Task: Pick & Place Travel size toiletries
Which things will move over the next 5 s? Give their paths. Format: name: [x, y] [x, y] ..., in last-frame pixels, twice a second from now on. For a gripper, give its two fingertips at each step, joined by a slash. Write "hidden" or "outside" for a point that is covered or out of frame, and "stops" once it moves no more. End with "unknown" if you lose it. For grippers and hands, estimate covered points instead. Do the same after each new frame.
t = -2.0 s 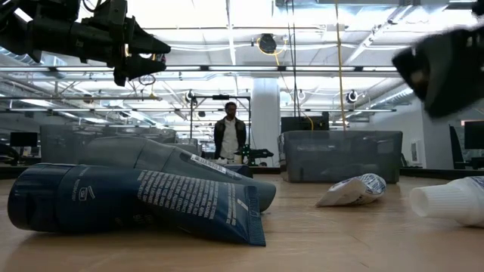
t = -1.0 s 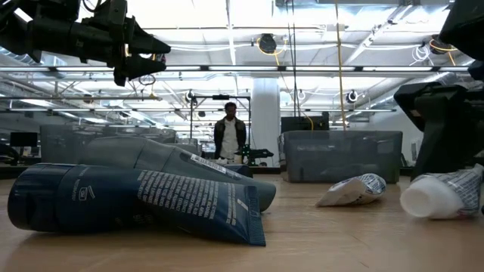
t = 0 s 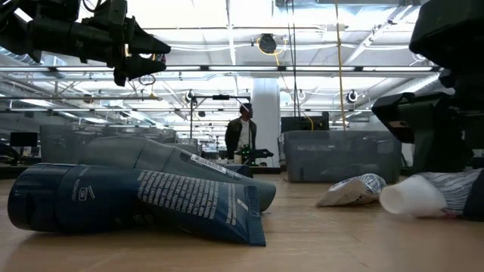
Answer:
white toothpaste tube: [445, 193] [434, 189] [430, 188] [429, 188] [428, 188] [427, 187] [420, 187] [411, 149] [408, 54] [423, 30] [420, 56]
robot's right gripper: [440, 217]/[402, 203] [427, 213]/[408, 206] [425, 212]/[410, 207] [426, 213]/[411, 207] [426, 213]/[411, 207] [429, 205]/[413, 200] [415, 203]/[401, 199] [435, 192]/[418, 191] [416, 61]/[400, 67] [434, 32]/[419, 39] [423, 63]/[411, 68]

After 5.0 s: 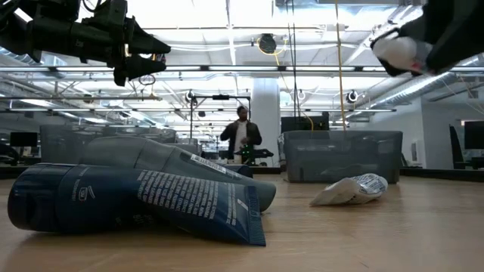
white toothpaste tube: [420, 56] [384, 89] [359, 97] [339, 78] [328, 83] [331, 103] [337, 126] [343, 149] [345, 158] [346, 167] [346, 169]
robot's right gripper: [423, 63]/[411, 68] [383, 95]/[376, 98] [354, 104]/[349, 106] [329, 80]/[327, 82] [319, 81]/[319, 82] [336, 127]/[336, 128] [346, 140]/[346, 140] [345, 138]/[345, 139] [345, 138]/[345, 139] [343, 137]/[344, 138] [322, 92]/[321, 96]

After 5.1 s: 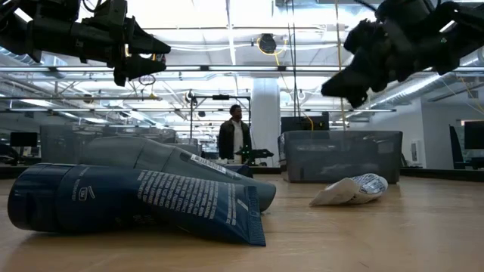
robot's right gripper: [323, 85]/[321, 90] [347, 44]/[339, 53] outside outside [369, 152]/[328, 149] [358, 208]/[329, 199] [360, 217]/[341, 210] [361, 218]/[343, 211] [360, 218]/[346, 213] [357, 217]/[349, 214] [351, 207]/[342, 204]

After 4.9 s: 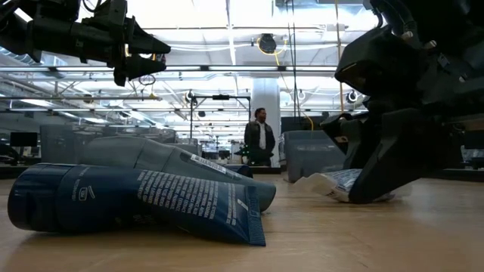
crumpled white tube: [349, 186] [365, 171] [379, 151] [393, 129] [407, 107] [393, 104] [372, 106] [356, 100] [340, 95] [337, 101] [327, 104]
robot's right gripper: [351, 209]/[342, 206] [359, 181]/[351, 180] [383, 169]/[375, 169] [407, 150]/[400, 153] [403, 101]/[396, 106] [386, 105]/[380, 109] [361, 106]/[359, 109] [343, 105]/[342, 108] [329, 95]/[330, 97] [325, 102]/[326, 104] [318, 106]/[319, 108]

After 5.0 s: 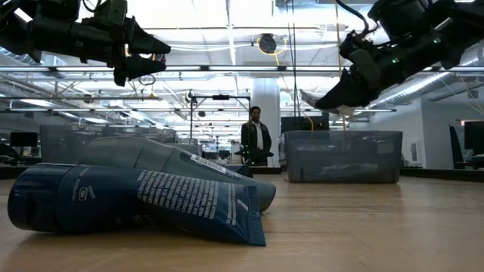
crumpled white tube: [327, 104] [330, 110] [333, 117] [332, 125] [330, 145] [332, 160] [333, 167] stops
robot's right gripper: [318, 106]/[319, 108] [328, 125]/[329, 126] [329, 128]/[330, 129] [324, 124]/[325, 125] [316, 145]/[317, 145] [316, 149]/[317, 150] [312, 144]/[315, 145] [319, 111]/[321, 116] [338, 95]/[338, 100] [354, 90]/[354, 91] [374, 70]/[373, 70]

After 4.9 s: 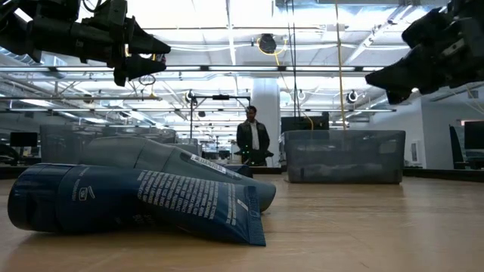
small gray bottle: hidden hidden hidden hidden hidden hidden hidden hidden hidden [157, 114] [181, 65]
robot's left gripper: [169, 66]/[172, 49] [169, 66]/[172, 49] [169, 66]/[172, 49] [169, 68]/[172, 46] [182, 62]/[178, 29] [216, 30]/outside [151, 137]/[154, 115] [140, 189]/[141, 193] [144, 187]/[144, 191] [163, 152]/[167, 146] [202, 28]/[208, 10]
robot's right gripper: [369, 76]/[369, 76] [390, 64]/[390, 65] [400, 60]/[400, 60] stops

